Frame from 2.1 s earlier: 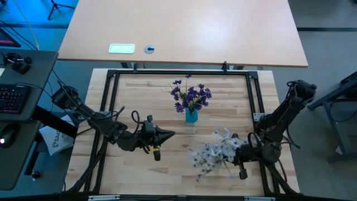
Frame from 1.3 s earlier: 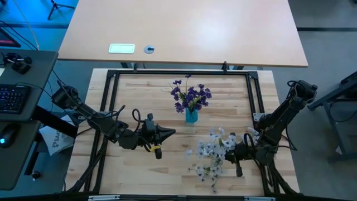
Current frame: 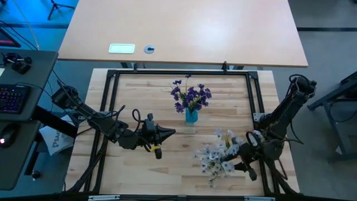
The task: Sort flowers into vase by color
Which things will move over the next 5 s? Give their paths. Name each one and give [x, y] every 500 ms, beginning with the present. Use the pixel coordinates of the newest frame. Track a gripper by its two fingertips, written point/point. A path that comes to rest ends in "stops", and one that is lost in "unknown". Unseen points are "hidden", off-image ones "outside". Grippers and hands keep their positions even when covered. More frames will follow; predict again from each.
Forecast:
robot's left gripper: [176, 131]/[176, 131] [176, 130]/[176, 130] [176, 128]/[176, 128] [167, 117]/[167, 117] [153, 111]/[153, 111] [161, 112]/[161, 112] [152, 101]/[152, 101] [144, 103]/[144, 103] stops
robot's right gripper: [226, 168]/[223, 162] [236, 175]/[231, 169] [250, 170]/[242, 165] [234, 147]/[229, 140] [209, 119]/[209, 119] [218, 112]/[218, 112] [218, 110]/[218, 110] [218, 103]/[218, 103] [222, 110]/[222, 110] [229, 124]/[229, 124] [229, 123]/[229, 123]

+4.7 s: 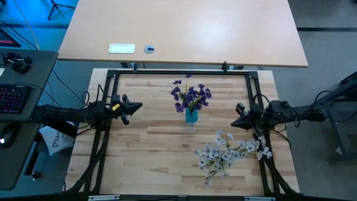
robot's left gripper: [143, 104]/[143, 104] [143, 104]/[143, 104] [143, 104]/[143, 104] [142, 104]/[142, 104] [134, 99]/[134, 99] [135, 100]/[135, 100] [139, 111]/[139, 111] [141, 115]/[141, 115] stops

